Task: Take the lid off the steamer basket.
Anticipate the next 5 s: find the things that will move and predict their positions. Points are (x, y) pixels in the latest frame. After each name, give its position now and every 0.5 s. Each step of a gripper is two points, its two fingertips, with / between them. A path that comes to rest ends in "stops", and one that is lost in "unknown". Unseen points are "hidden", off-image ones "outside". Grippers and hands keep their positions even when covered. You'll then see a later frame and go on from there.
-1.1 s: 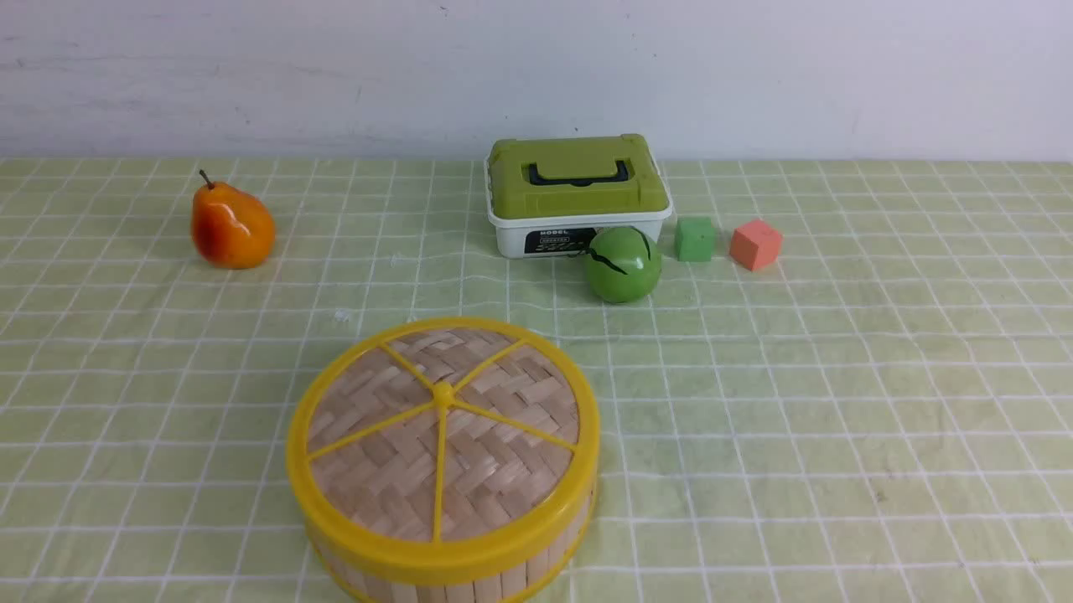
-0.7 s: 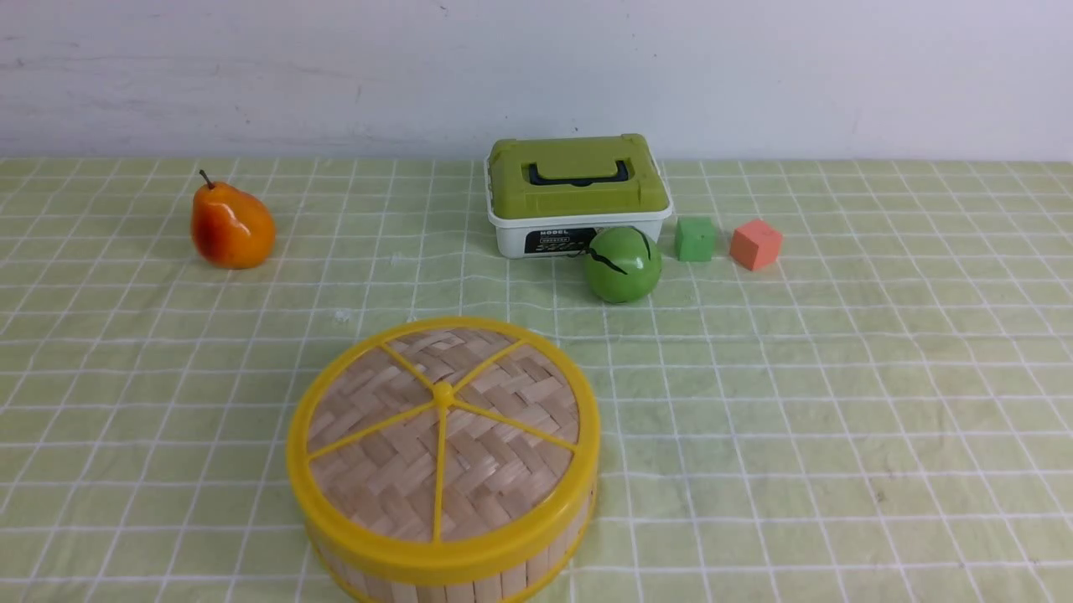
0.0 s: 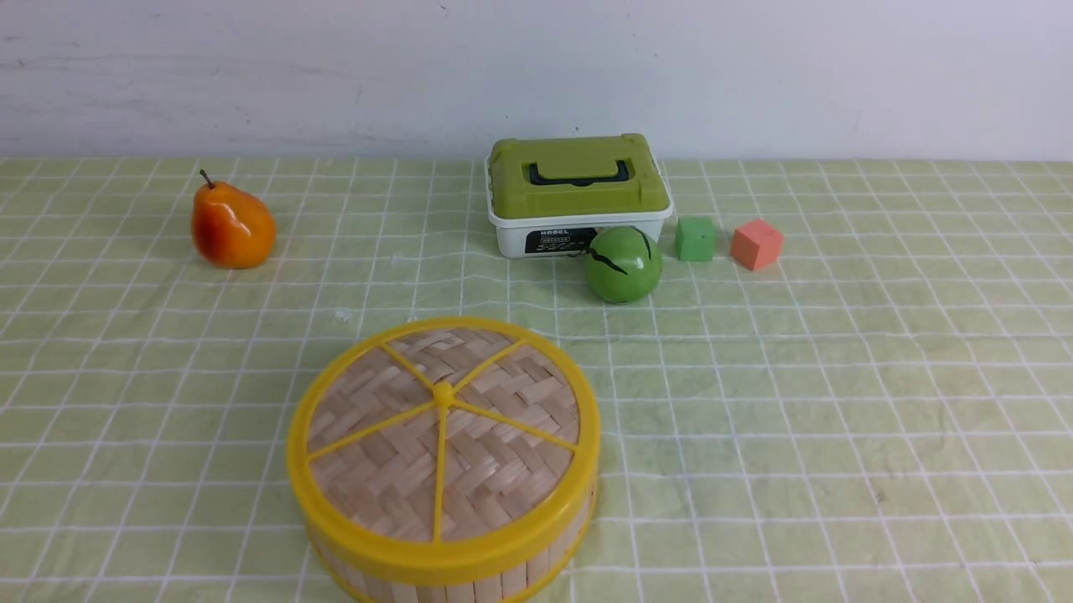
woven bamboo steamer lid with yellow rim: (443, 444) (443, 444) (443, 444) (443, 444) (443, 444) (443, 444) (443, 444) (443, 444) (443, 444) (584, 289) (727, 315)
robot's right gripper: outside outside outside outside outside (1051, 319)/(1054, 317) (623, 277)/(629, 271) (407, 400)/(457, 351) (421, 408)/(445, 385) (474, 272)/(484, 262) (855, 273)/(869, 264)

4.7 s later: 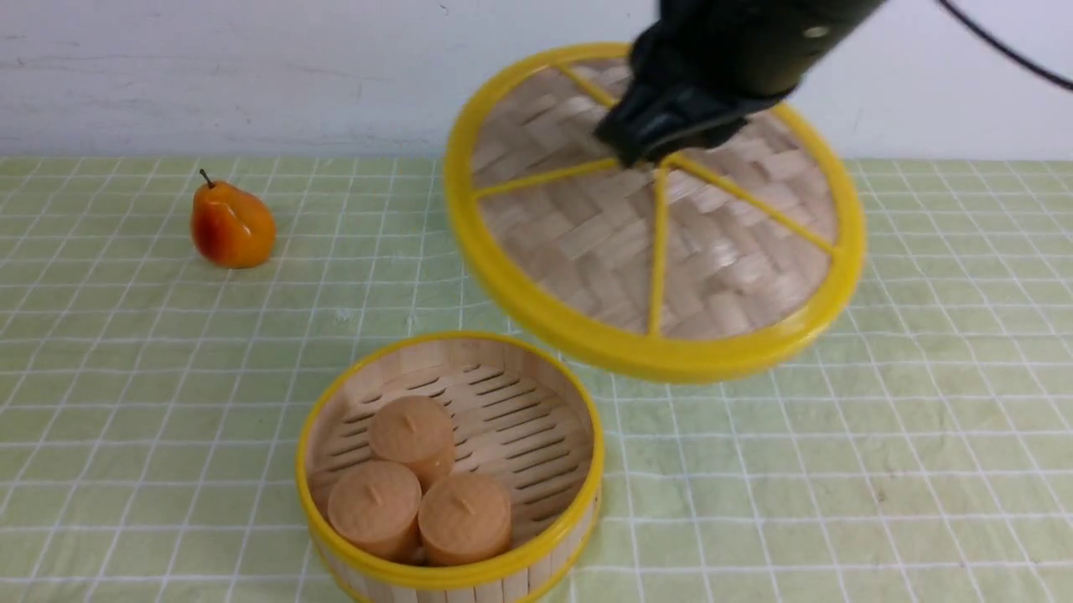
woven bamboo steamer lid with yellow rim: (654, 211) (791, 405) (805, 459) (788, 479) stops
robot's right gripper: (636, 142)/(648, 131) (840, 371)/(853, 366) (770, 424)/(804, 412) (972, 244)/(1010, 232) outside outside outside outside outside stops

